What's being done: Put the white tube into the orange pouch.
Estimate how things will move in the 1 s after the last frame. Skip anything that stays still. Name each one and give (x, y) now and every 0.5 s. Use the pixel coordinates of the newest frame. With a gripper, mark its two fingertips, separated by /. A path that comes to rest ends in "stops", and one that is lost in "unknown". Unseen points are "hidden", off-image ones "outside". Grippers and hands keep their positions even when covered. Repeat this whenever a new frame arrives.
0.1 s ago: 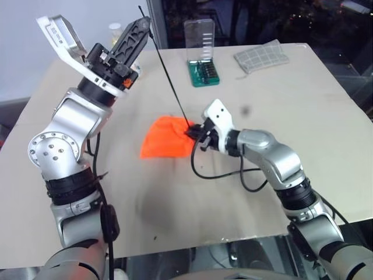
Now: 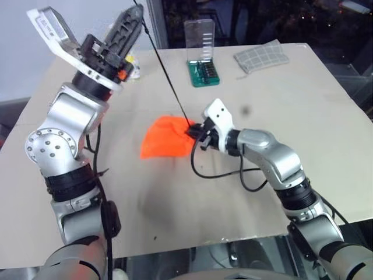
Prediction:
left gripper: (139, 5)/(142, 7) (134, 63)/(142, 64) (129, 120)/(142, 122)
right gripper: (188, 129)/(185, 132) (224, 138)/(218, 148) (260, 146)/(250, 163)

